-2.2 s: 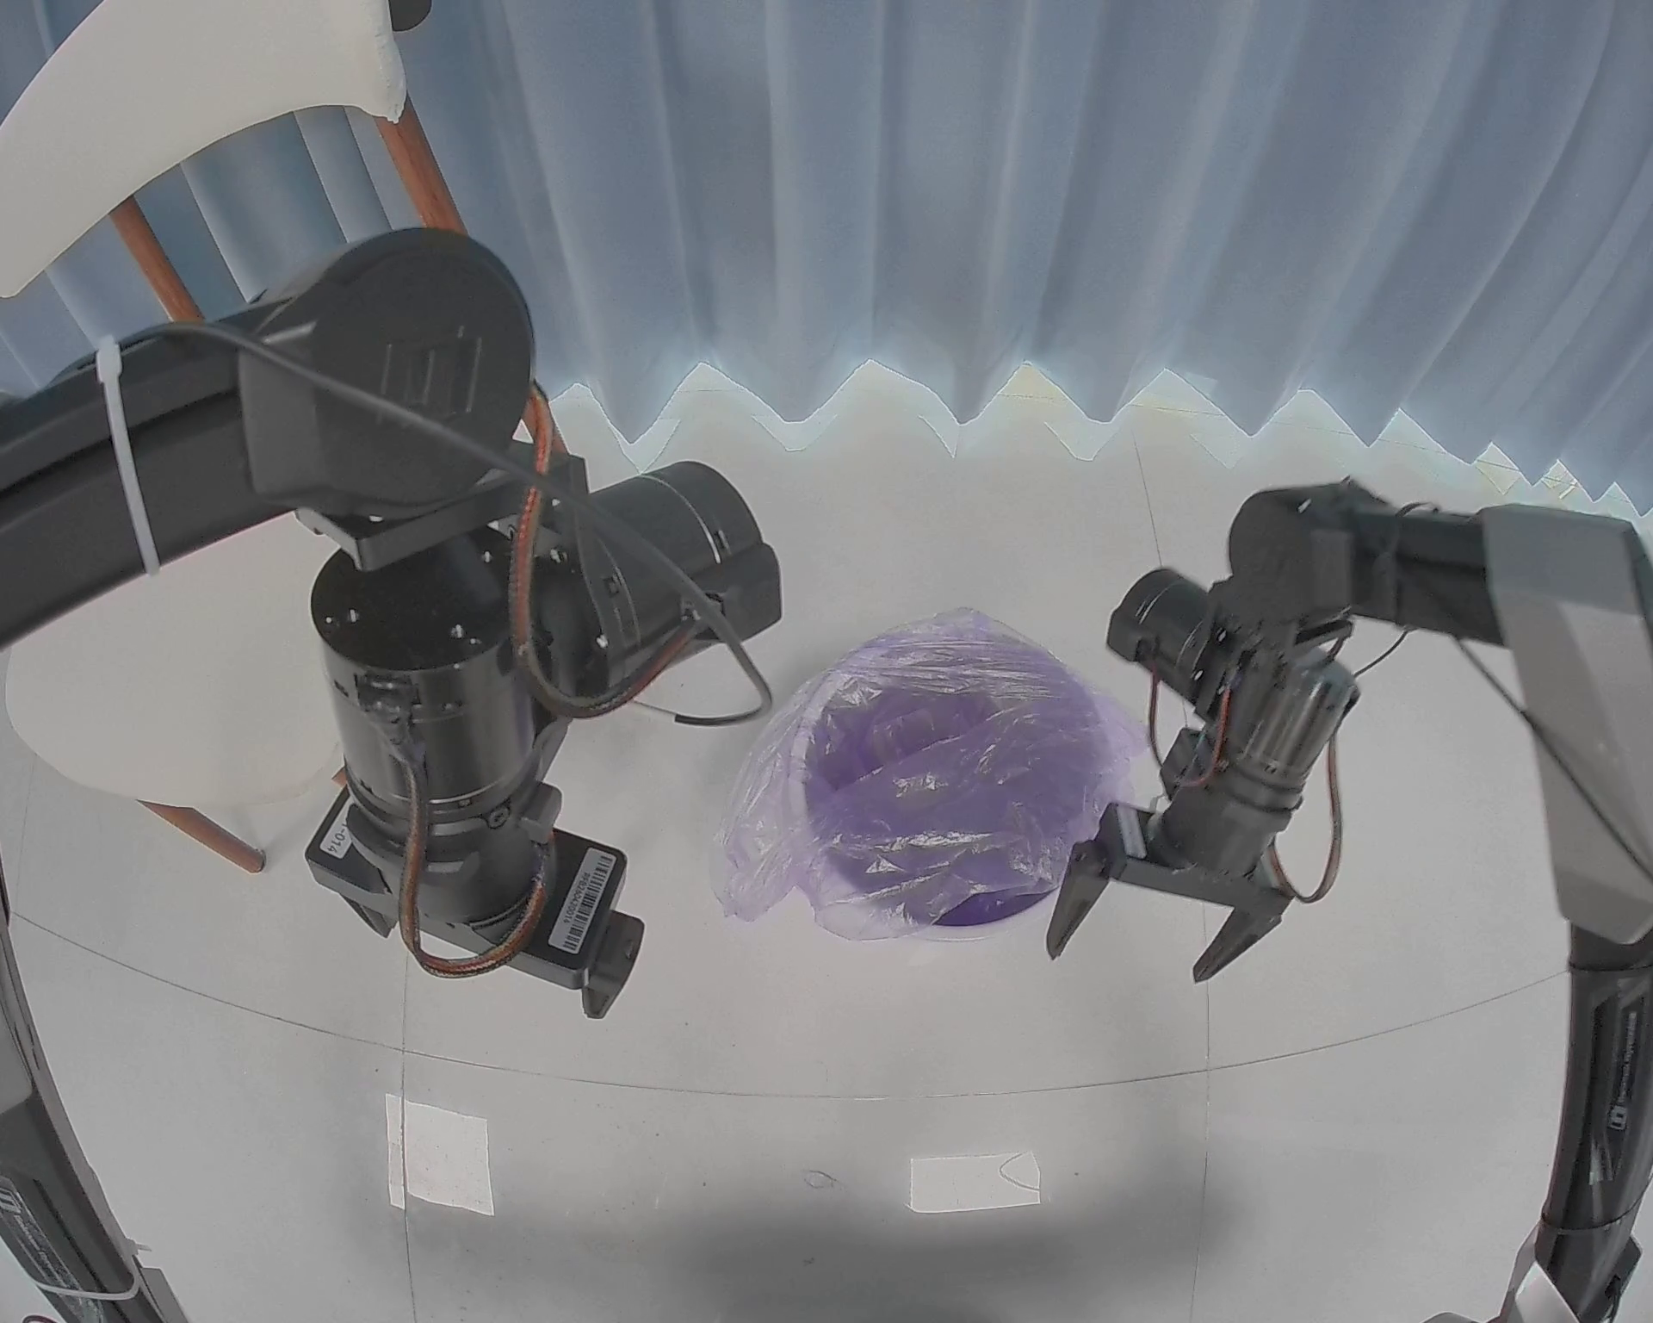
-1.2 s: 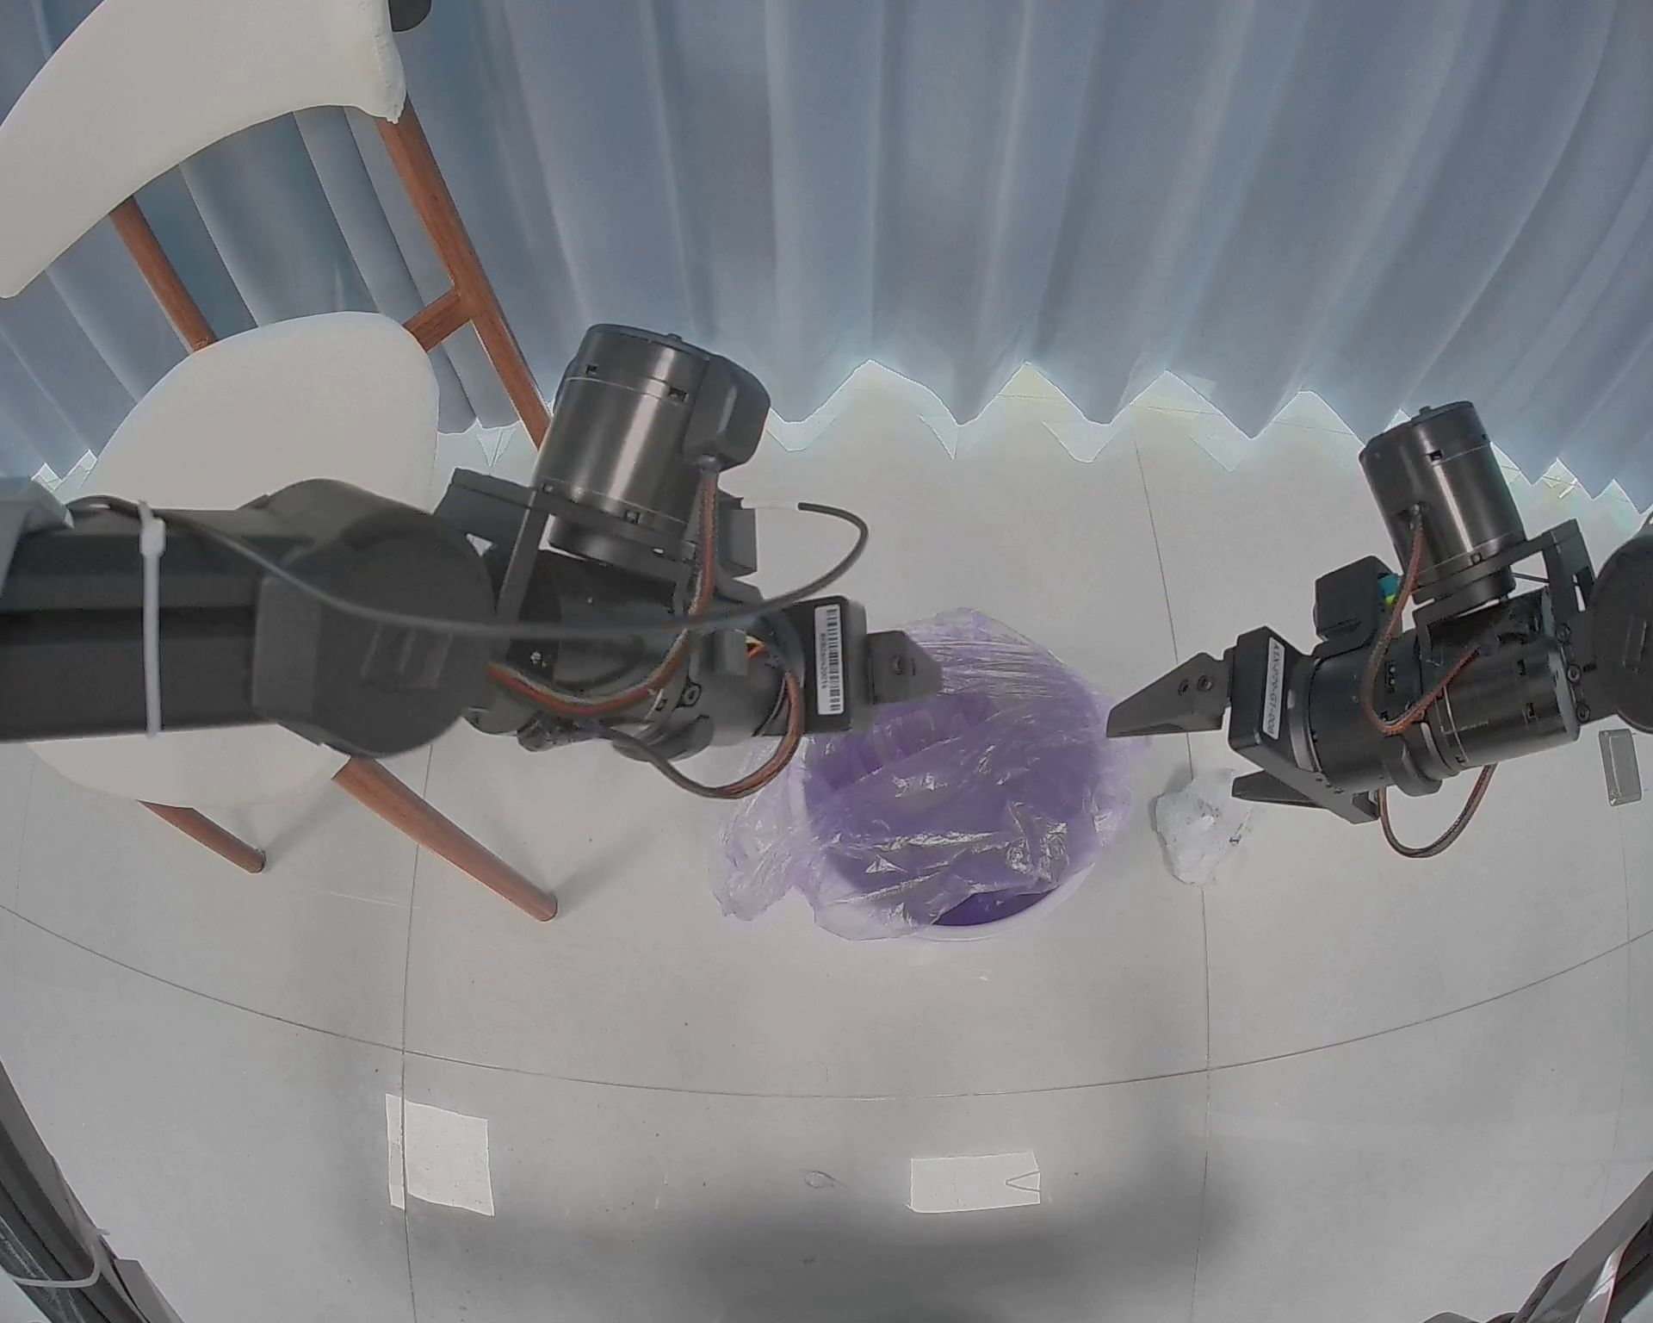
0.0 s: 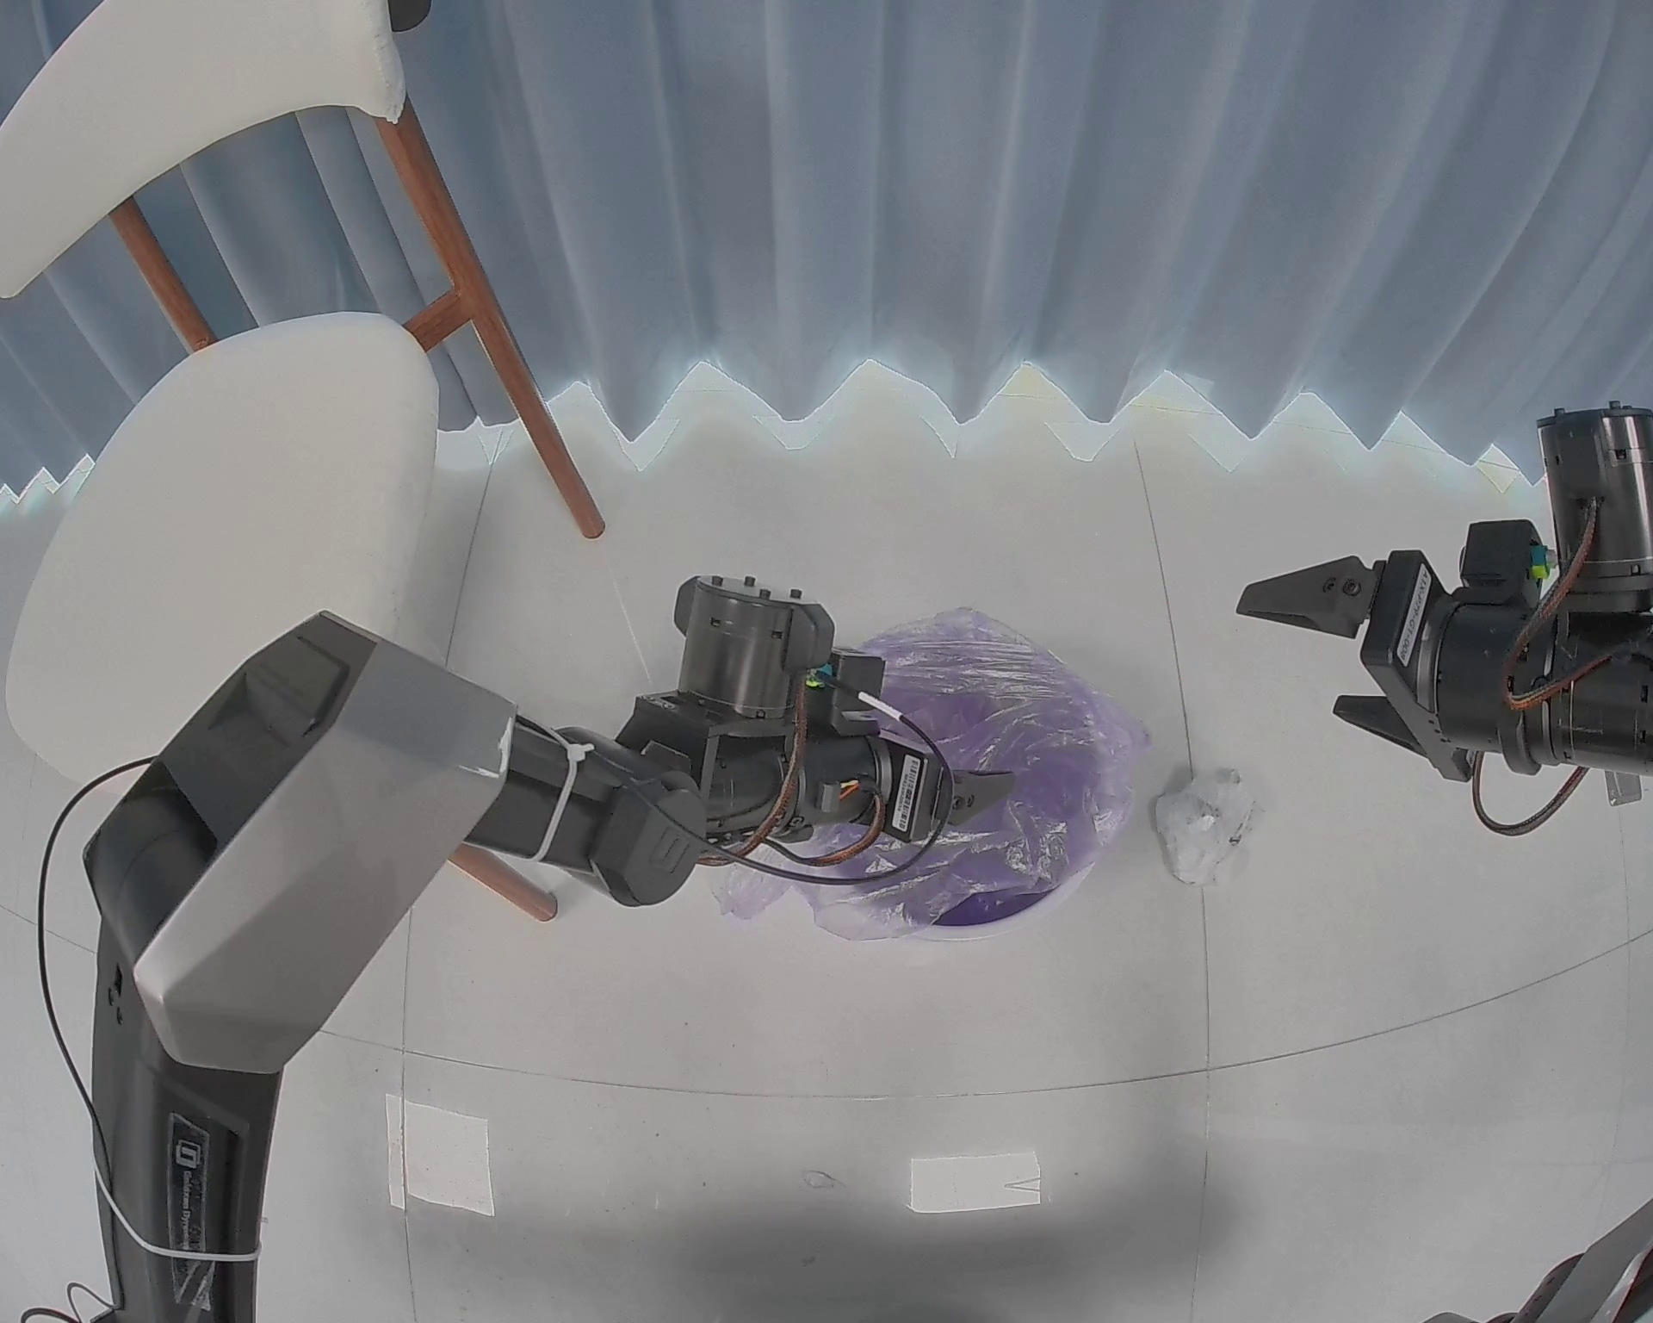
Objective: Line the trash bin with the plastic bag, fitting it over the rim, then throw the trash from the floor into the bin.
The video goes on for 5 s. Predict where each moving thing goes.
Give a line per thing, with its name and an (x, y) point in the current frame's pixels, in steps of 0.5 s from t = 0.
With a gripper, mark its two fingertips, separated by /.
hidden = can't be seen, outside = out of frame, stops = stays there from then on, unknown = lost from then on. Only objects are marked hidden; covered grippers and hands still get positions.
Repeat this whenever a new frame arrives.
purple plastic bag: (938, 780) (938, 780) (939, 780) (940, 780) (940, 780) (941, 780) (944, 783) (950, 798) (945, 819) stops
robot's left gripper: (895, 735)/(1005, 776) (922, 768)/(1006, 801) (1009, 865)/(1014, 868) (1073, 999)/(1078, 1003) (979, 864)/(988, 869) (901, 803)/(1015, 857) (989, 855)/(1032, 877) (1008, 993)/(1013, 997) (1038, 1034)/(1042, 1038) (987, 977)/(1084, 1070) (911, 899)/(1050, 980)
robot's right gripper: (1249, 614)/(1343, 714) (1248, 602)/(1340, 703) (1247, 618)/(1340, 716) (1246, 629)/(1339, 725) (1255, 637)/(1346, 732) (1258, 644)/(1348, 738) (1258, 649)/(1349, 743) (1258, 654)/(1349, 746) (1257, 674)/(1352, 752) (1236, 664)/(1334, 732) (1146, 691)/(1242, 777)

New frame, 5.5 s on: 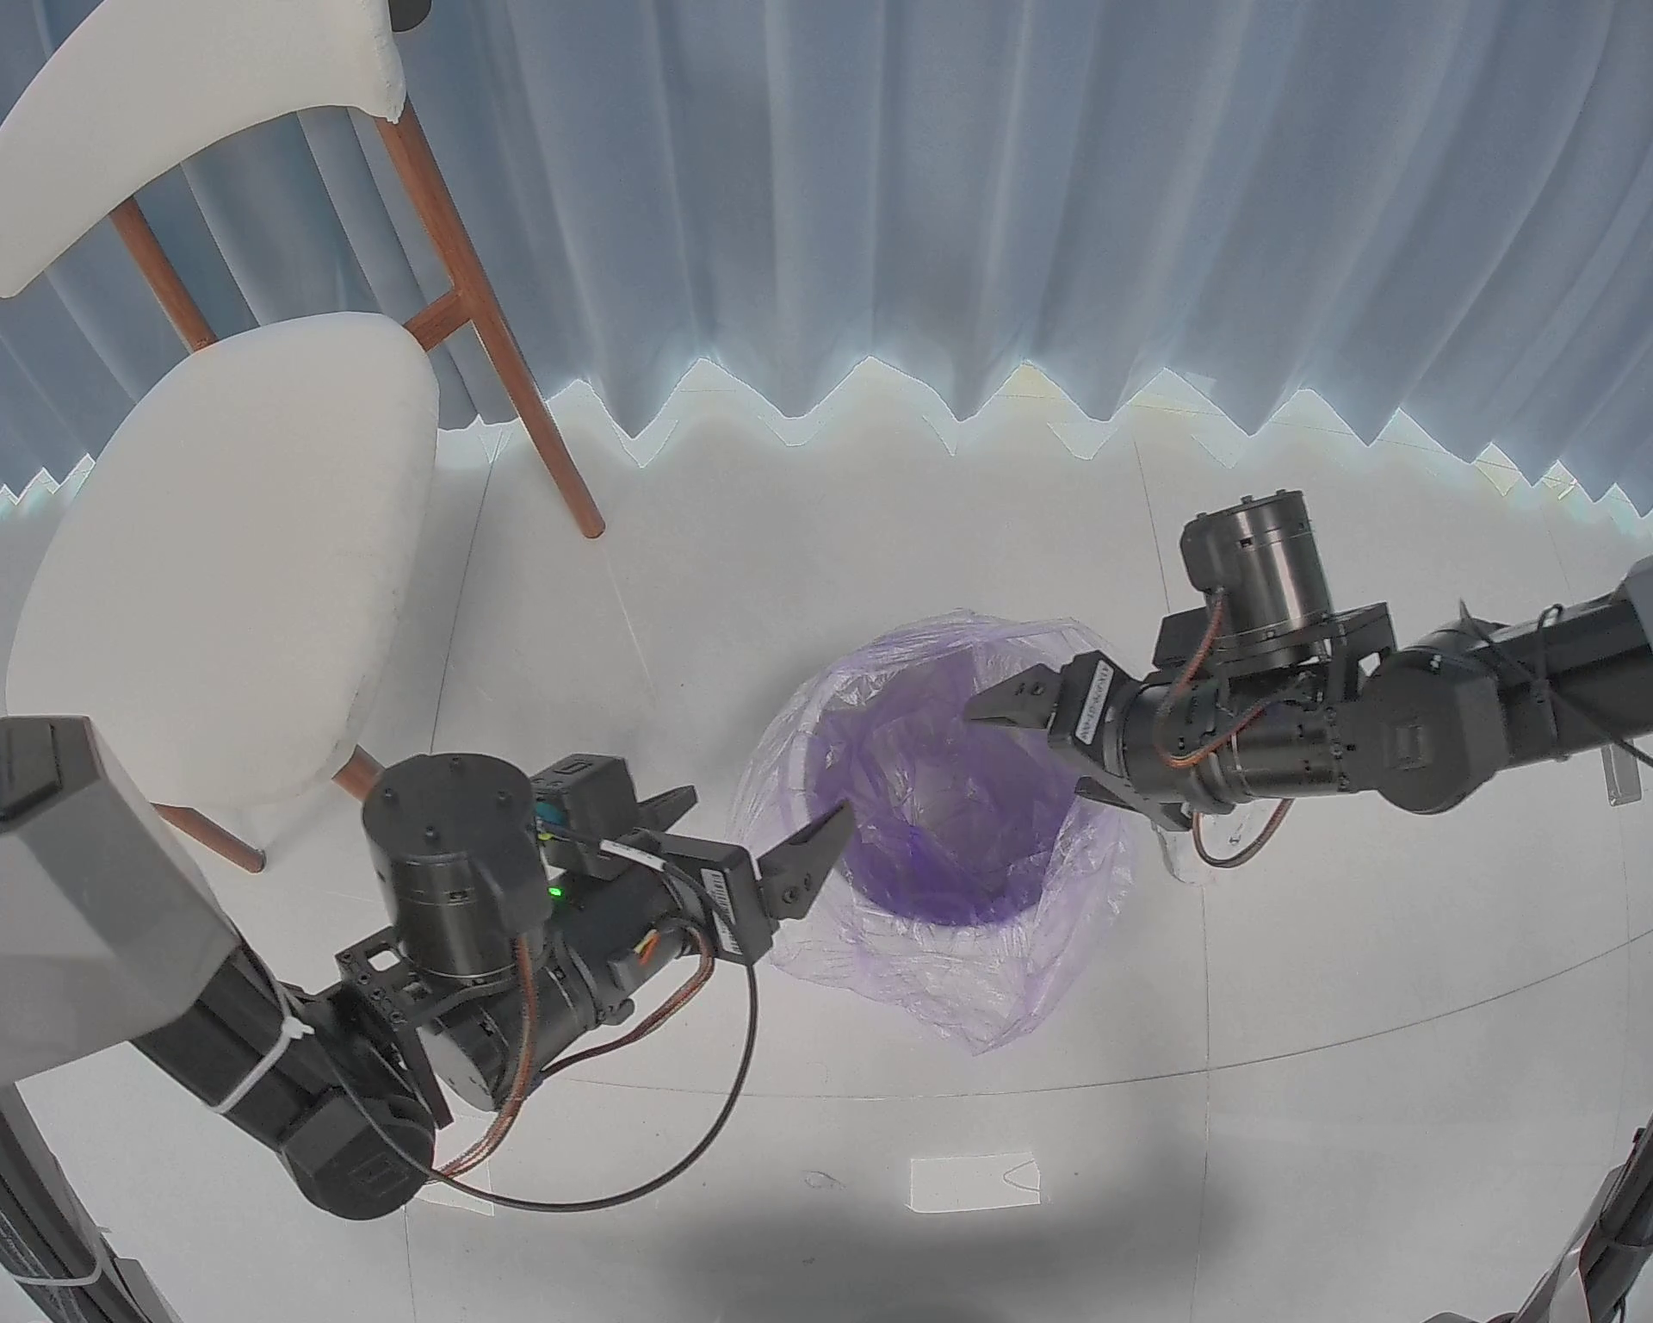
robot's left gripper: (693, 792)/(842, 808) (601, 747)/(744, 748) (579, 732)/(722, 730) (586, 736)/(732, 740) (588, 750)/(735, 756) (589, 768)/(737, 779) (598, 772)/(748, 785) (588, 793)/(737, 810) (587, 791)/(736, 808) (569, 791)/(719, 804) (554, 782)/(704, 792)
robot's right gripper: (973, 722)/(1083, 793) (925, 775)/(1045, 809) (910, 848)/(1037, 850) (948, 843)/(1079, 834) (1026, 823)/(1150, 820) (1085, 819)/(1203, 823) (1139, 839)/(1250, 845) (1180, 835)/(1283, 847) (1128, 748)/(1238, 769) (1049, 762)/(1165, 773) (1034, 814)/(1145, 821)

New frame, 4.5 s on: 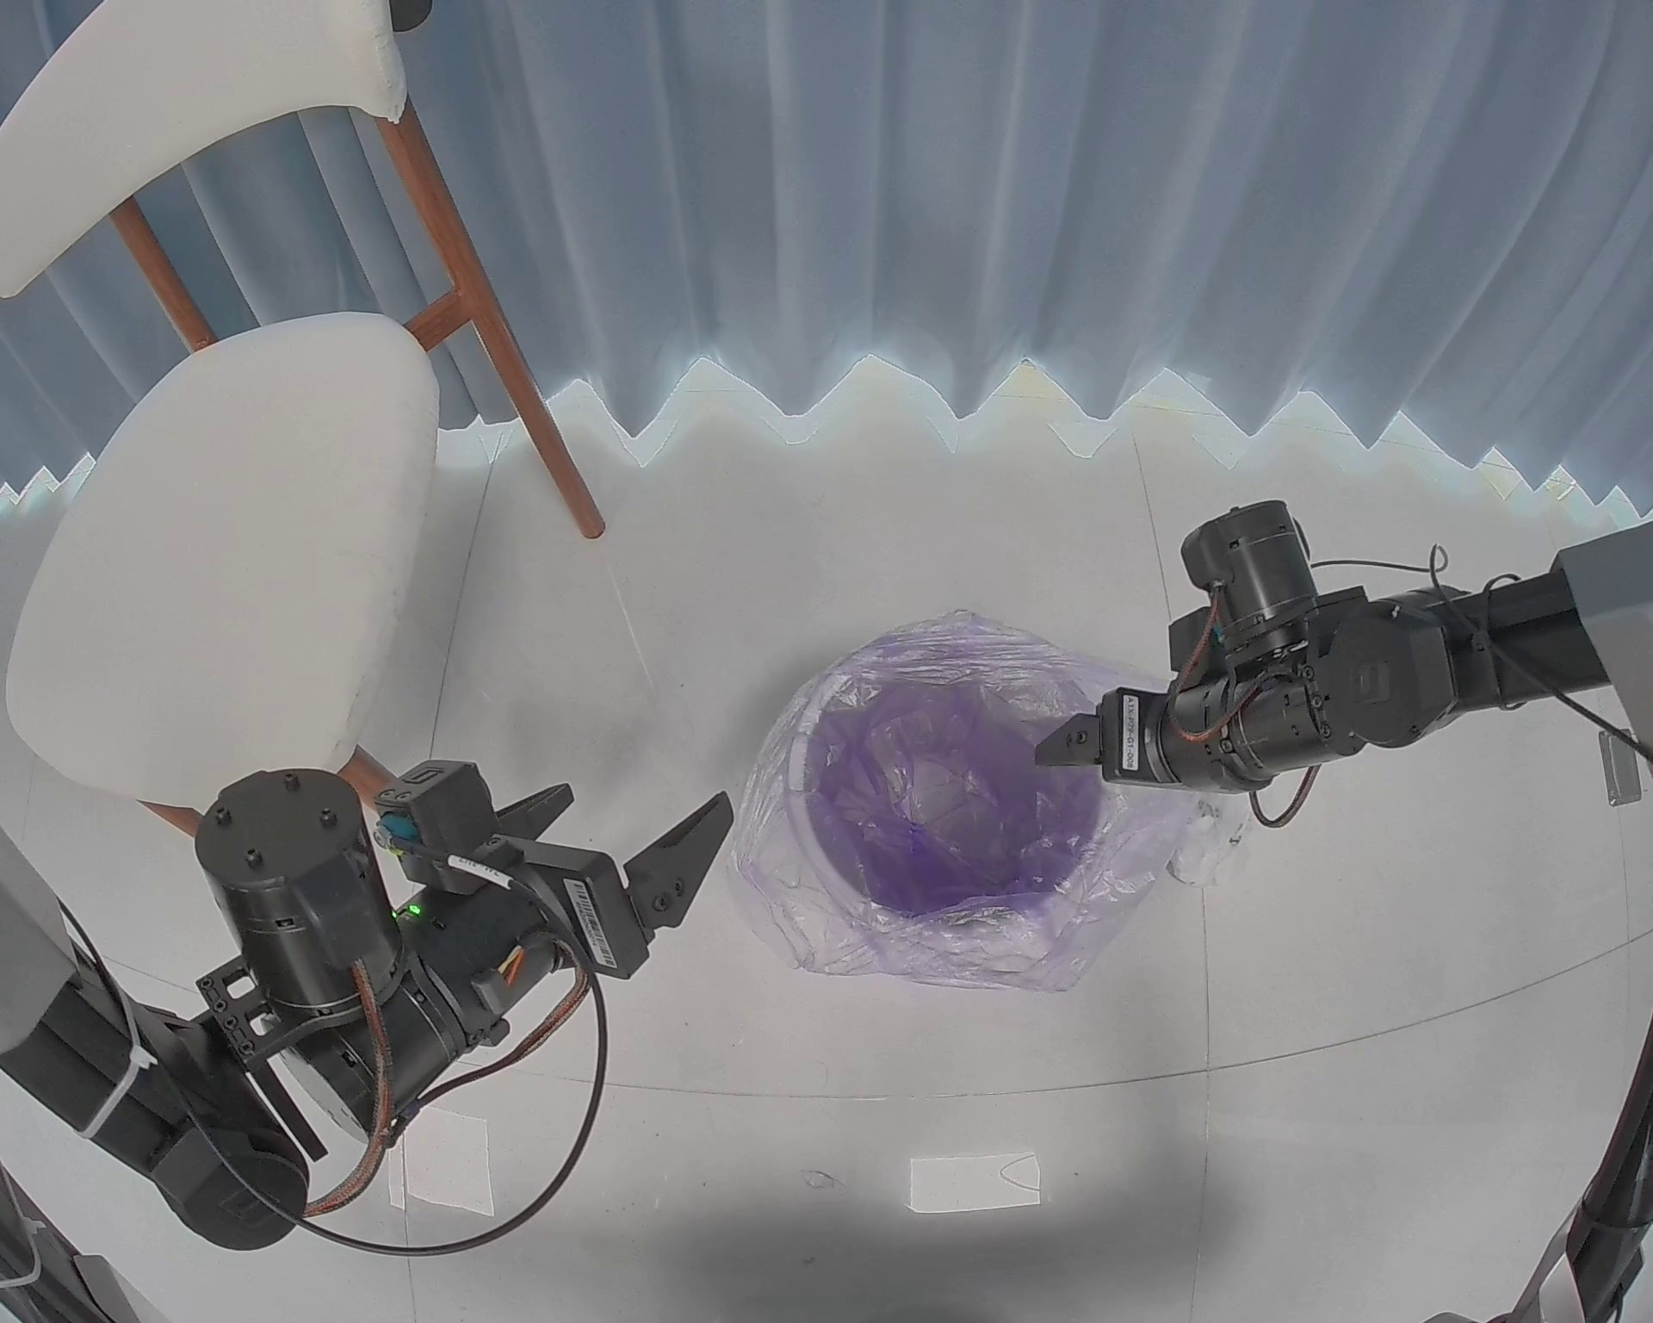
purple plastic bag: (958, 804) (948, 804) (932, 812) (932, 820) (952, 828) (938, 862) (922, 881) (928, 893) (935, 916) (939, 926) (964, 884)
round white trash bin: (948, 791) (948, 791) (938, 801) (934, 810) (952, 818) (942, 852) (930, 867) (936, 876) (943, 904) (952, 905) (987, 835)
robot's left gripper: (569, 791)/(719, 804) (554, 782)/(704, 792) (542, 774)/(693, 781) (549, 764)/(702, 778) (672, 664)/(811, 776) (769, 546)/(873, 712) (816, 545)/(905, 721) (863, 595)/(868, 603) (844, 584)/(851, 586) (802, 485)/(807, 479) (778, 638)/(783, 632)
robot's right gripper: (1049, 762)/(1165, 773) (1034, 814)/(1145, 821) (1020, 810)/(1105, 819) (1072, 800)/(1086, 801) (1112, 763)/(1127, 763) (1107, 796)/(1123, 795) (1095, 801)/(1111, 800) (1104, 808)/(1120, 806) (1115, 827)/(1130, 825) (1139, 845)/(1152, 841) (1180, 750)/(1192, 749)

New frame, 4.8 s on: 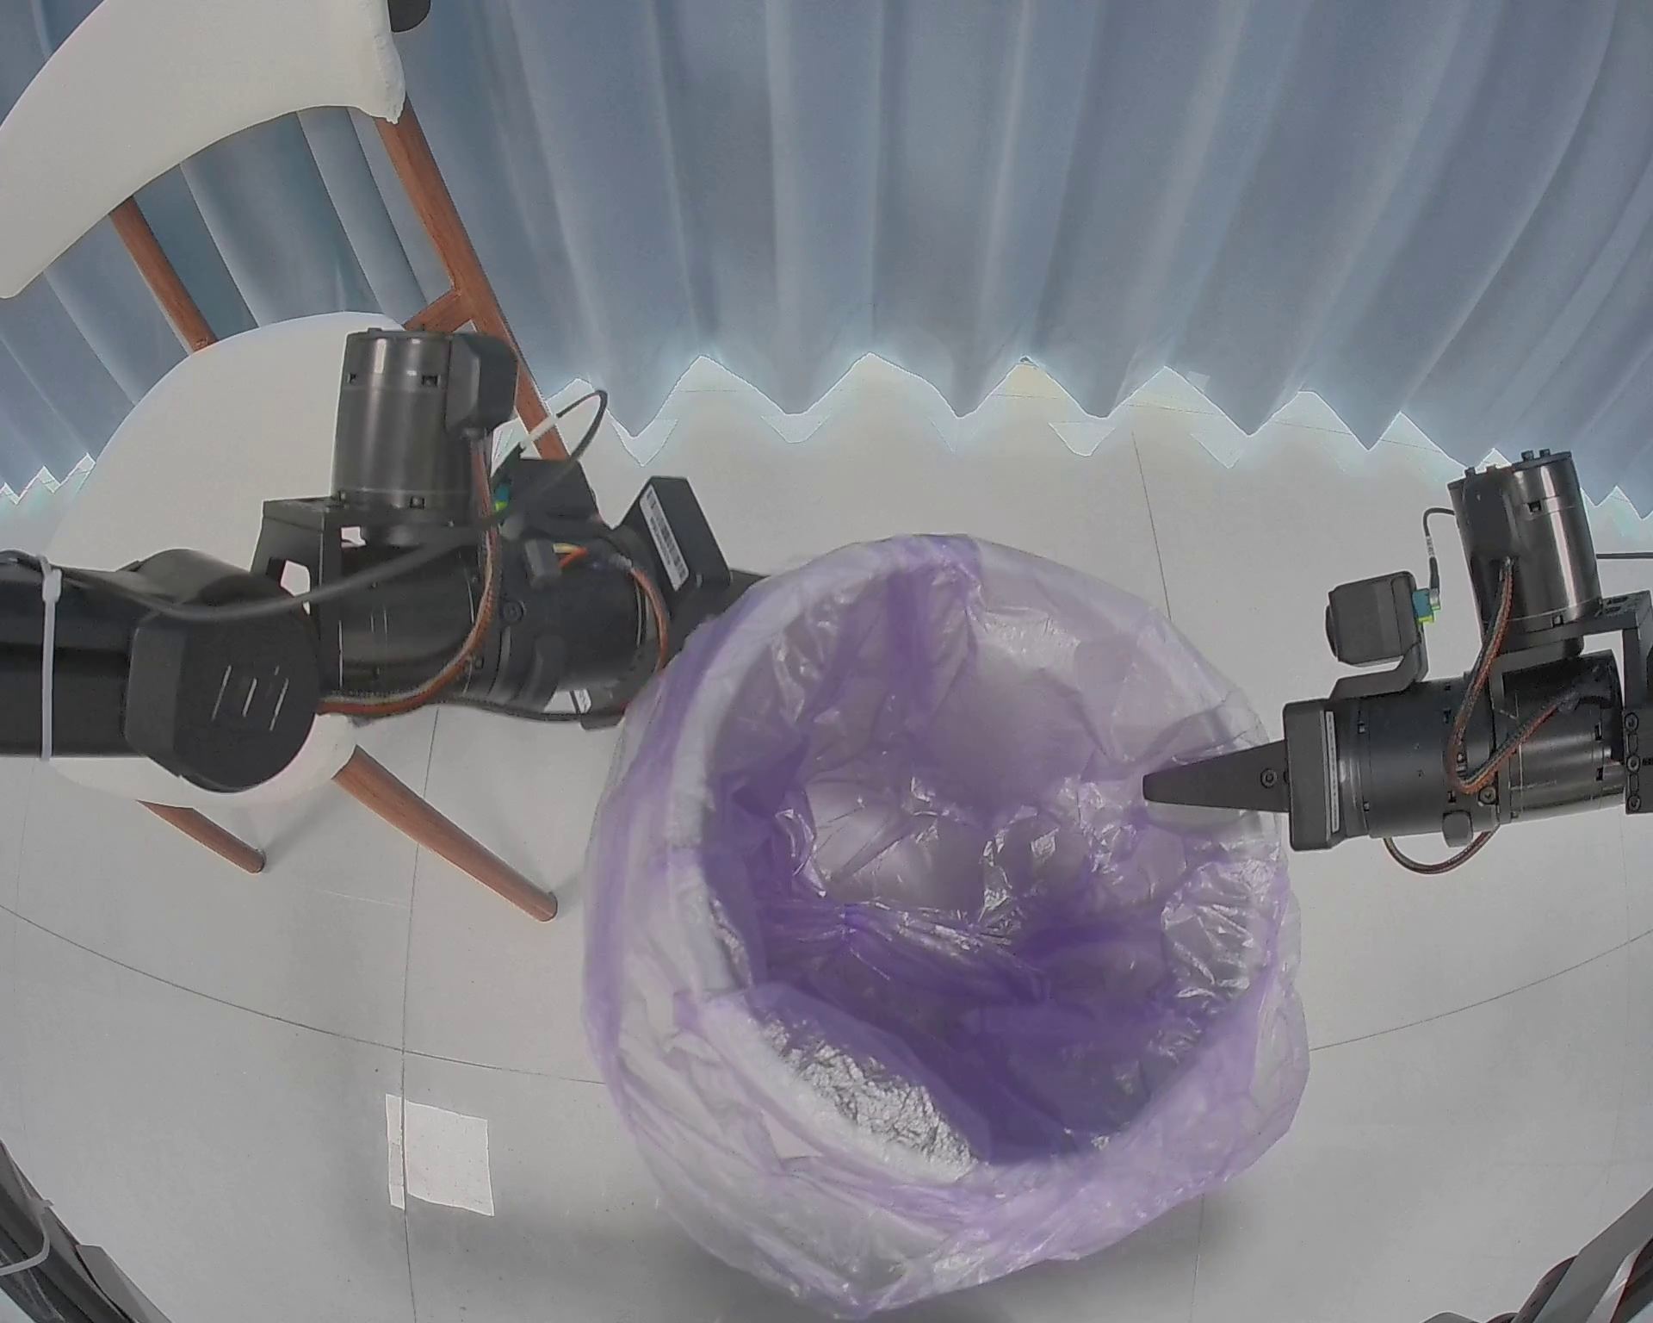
purple plastic bag: (945, 920) (992, 830) (1003, 769) (1015, 708) (1002, 677) (997, 618) (997, 581) (1005, 589) (1023, 708) (1015, 822) (1010, 817)
round white trash bin: (966, 876) (1018, 773) (1020, 721) (1023, 669) (1014, 643) (1002, 597) (1002, 561) (1007, 574) (1023, 669) (1007, 788) (1002, 786)
robot's left gripper: (781, 604)/(786, 598) (722, 609)/(748, 581) (551, 605)/(649, 473) (661, 755)/(816, 672) (687, 746)/(745, 716) (699, 732)/(706, 729) (704, 767)/(711, 764) (583, 911)/(719, 891) (493, 804)/(640, 796) (685, 652)/(867, 658) (691, 735)/(858, 778)
robot's right gripper: (1155, 793)/(1167, 791) (1196, 713)/(1207, 715) (1206, 657)/(1218, 662) (1186, 671)/(1199, 677) (1180, 657)/(1192, 664) (1180, 613)/(1191, 625) (1183, 579)/(1195, 593) (1182, 587)/(1194, 599) (1187, 651)/(1201, 657) (1157, 720)/(1172, 719) (1148, 715)/(1164, 713)

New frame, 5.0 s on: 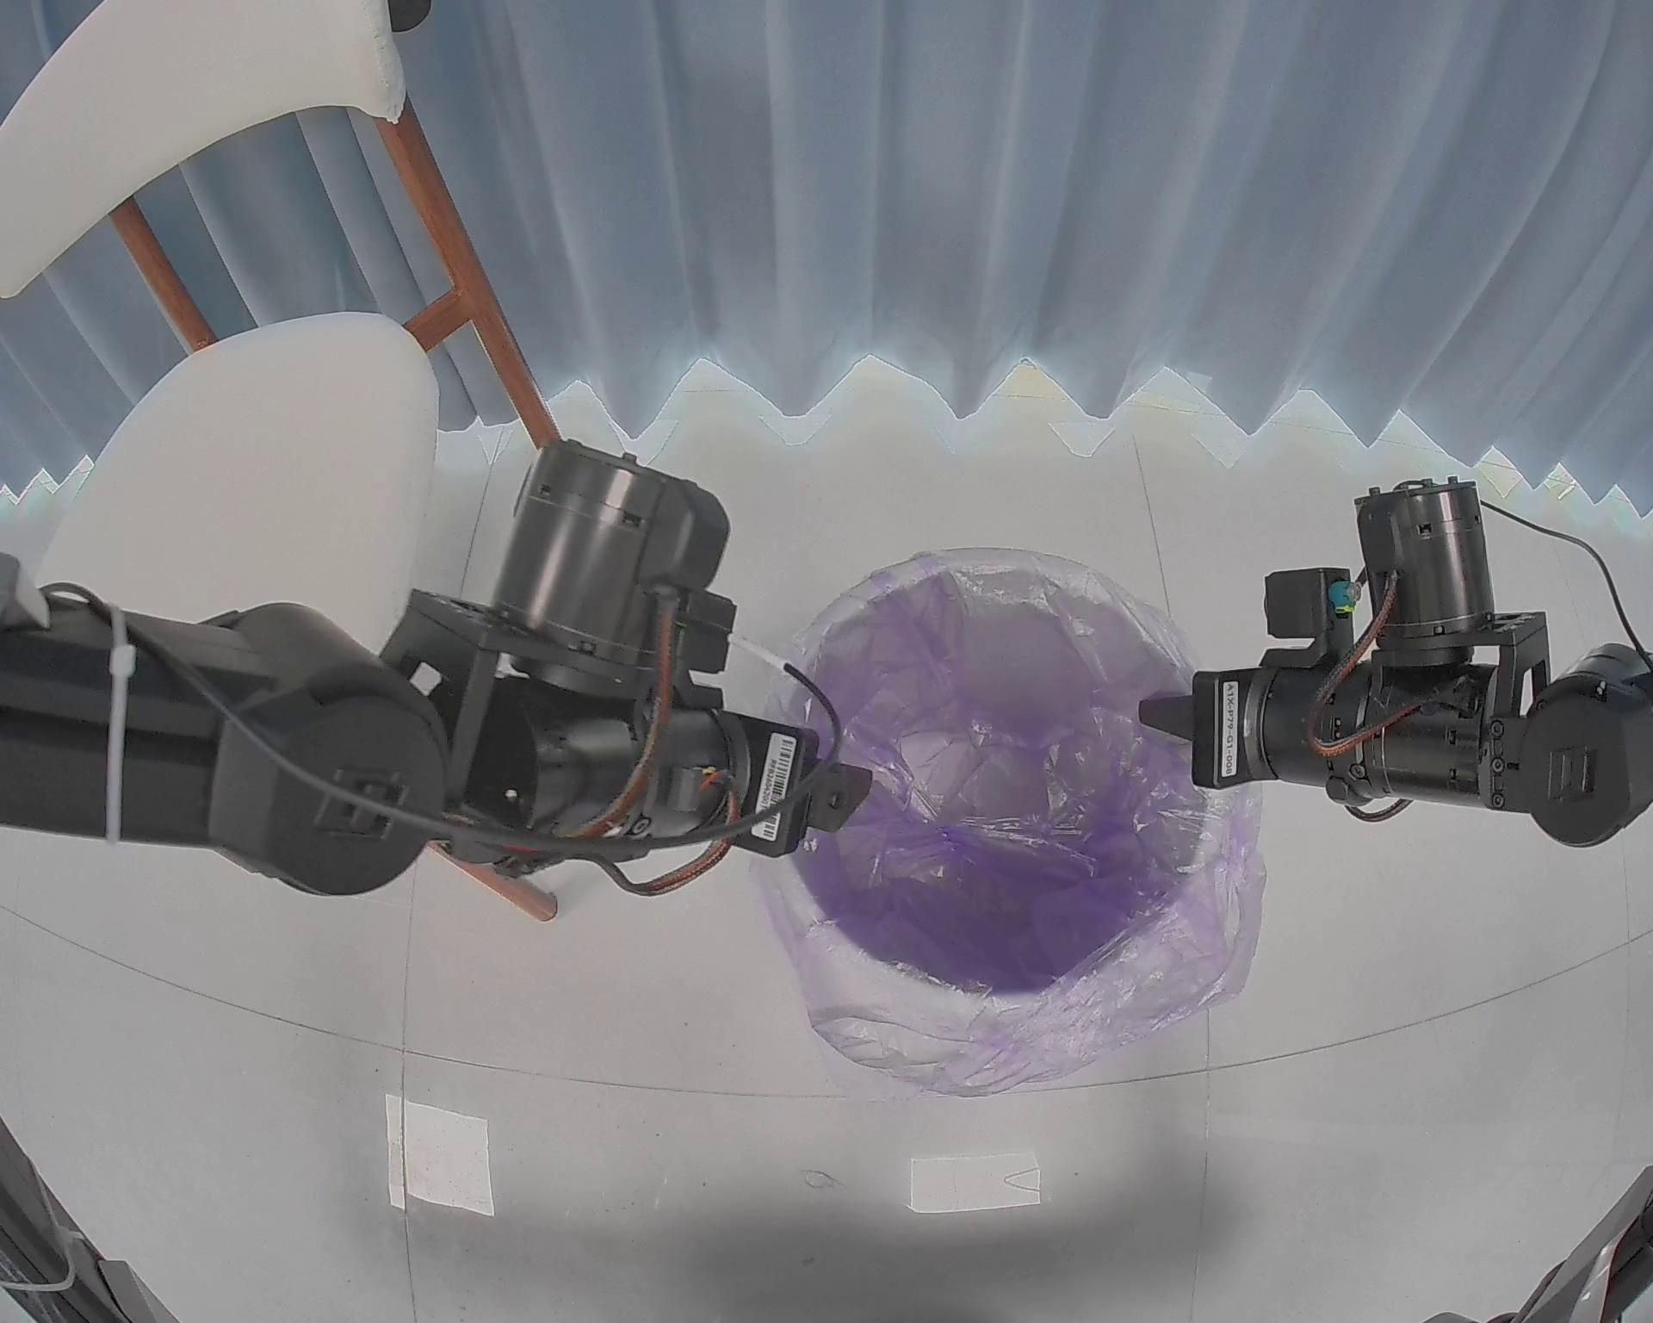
purple plastic bag: (1010, 817) (1002, 822) (989, 822) (897, 775) (861, 696) (857, 673) (863, 667) (867, 667) (892, 681) (931, 705) (971, 729)
round white trash bin: (1002, 786) (994, 793) (950, 811) (868, 749) (835, 671) (836, 649) (864, 638) (872, 625) (899, 639) (939, 670) (979, 701)
robot's left gripper: (691, 735)/(858, 778) (796, 716)/(816, 720) (777, 720)/(797, 724) (698, 656)/(718, 658) (627, 574)/(648, 574) (617, 550)/(638, 549) (654, 542)/(677, 540) (659, 511)/(683, 509) (660, 507)/(682, 504) (803, 575)/(822, 573) (860, 621)/(877, 620)
robot's right gripper: (1148, 715)/(1164, 713) (1144, 717)/(1162, 714) (1136, 701)/(1253, 688) (1222, 721)/(1315, 766) (1124, 762)/(1208, 832) (1098, 770)/(1103, 774) (1064, 821)/(1069, 824) (1048, 863)/(1060, 869) (1156, 813)/(1247, 852) (1228, 794)/(1320, 813) (1214, 825)/(1300, 822)

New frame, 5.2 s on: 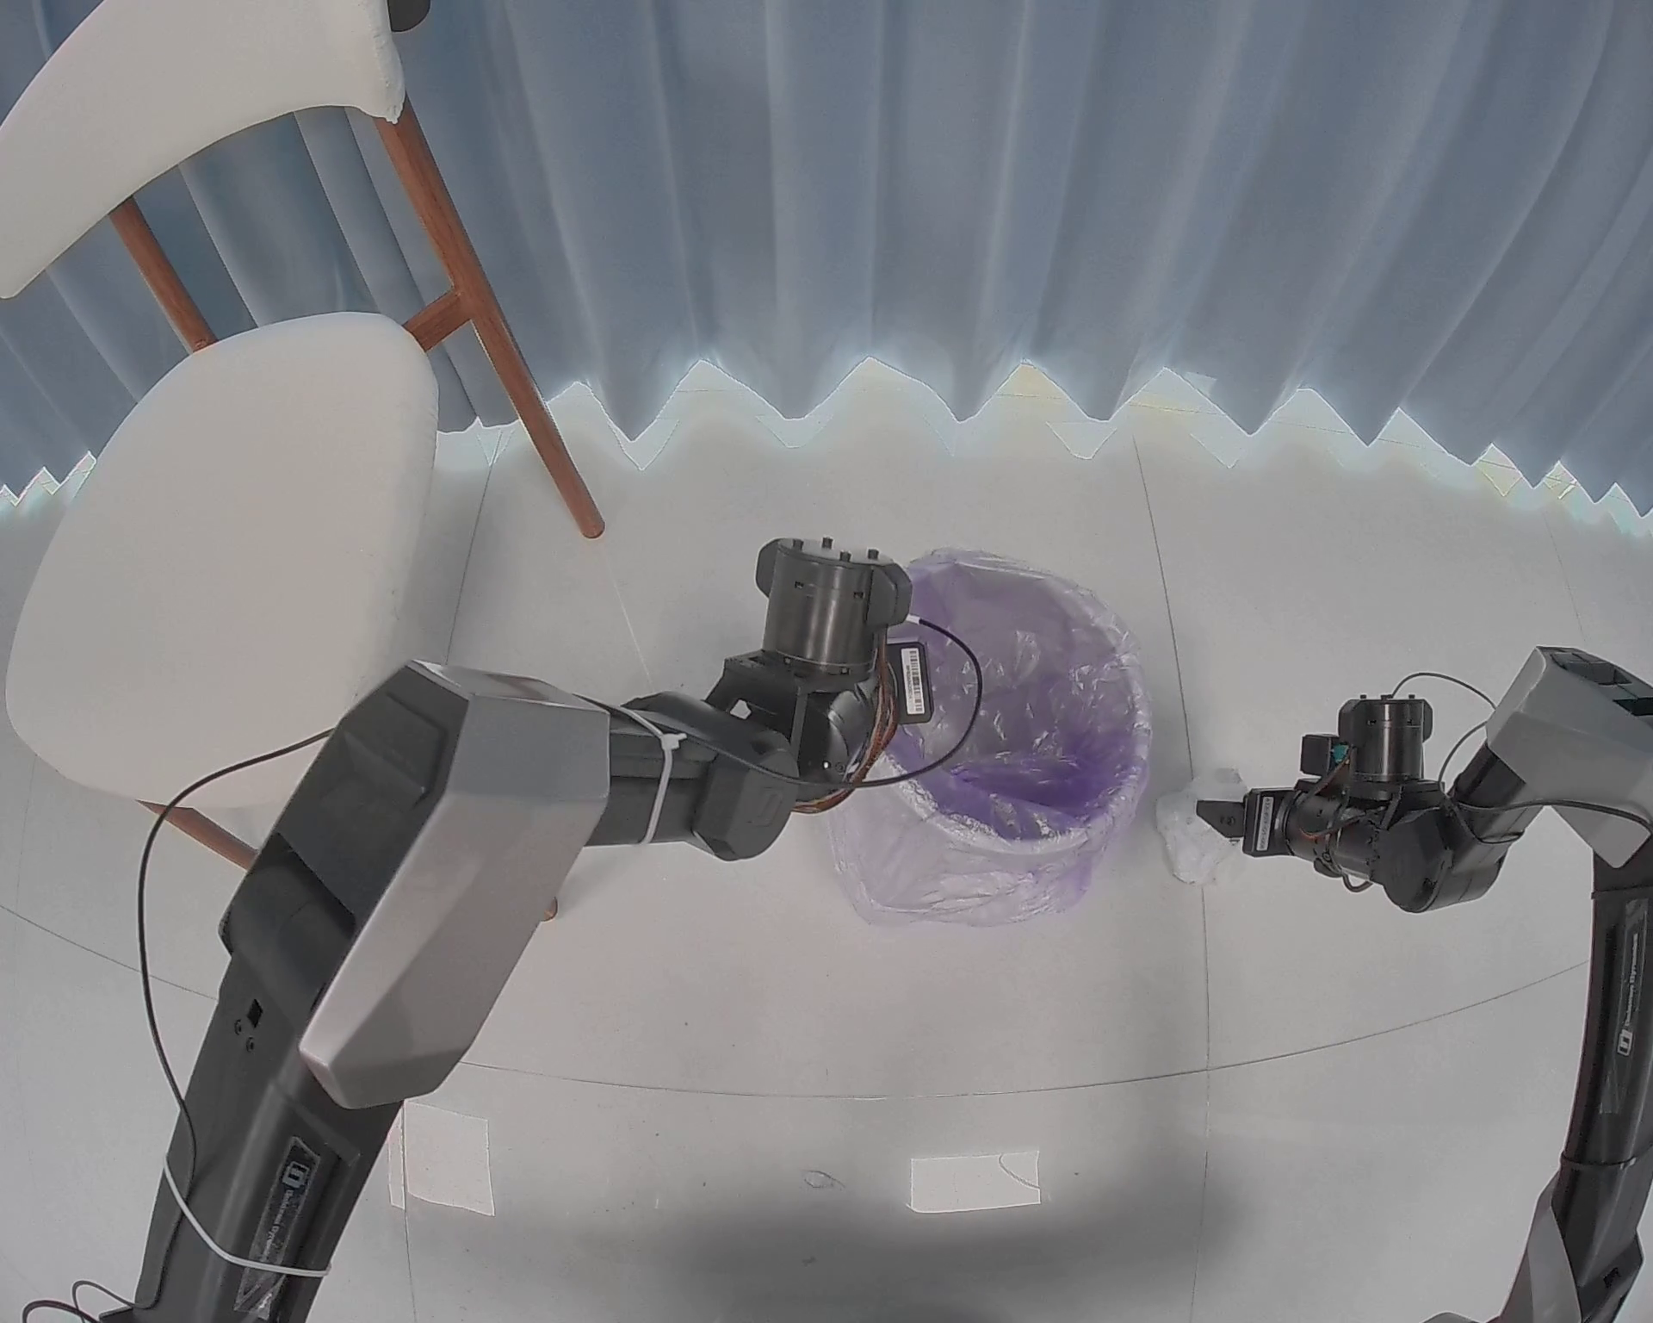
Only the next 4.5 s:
purple plastic bag: (987, 739) (1007, 773) stops
round white trash bin: (994, 713) (1007, 747) stops
crumpled white paper: (1204, 824) (1204, 832) (1193, 837) (1214, 814) (1284, 692) (1186, 643) (1023, 717) (982, 814) stops
robot's left gripper: (860, 652)/(876, 650) (821, 762)/(875, 760) (796, 732)/(914, 727) (825, 639)/(961, 633) (696, 585)/(876, 593) (397, 583)/(584, 577) (112, 671)/(243, 628) (24, 761)/(131, 713) (11, 953)/(105, 931) (40, 1061)/(138, 1084)
robot's right gripper: (1205, 810)/(1288, 806) (1181, 810)/(1259, 807) (1216, 825)/(1222, 825) (1248, 800)/(1254, 800) (1319, 676)/(1325, 677) (1249, 604)/(1257, 605) (1065, 701)/(1080, 698) (1117, 619)/(1225, 615) (1441, 631)/(1531, 633) (1595, 960)/outside

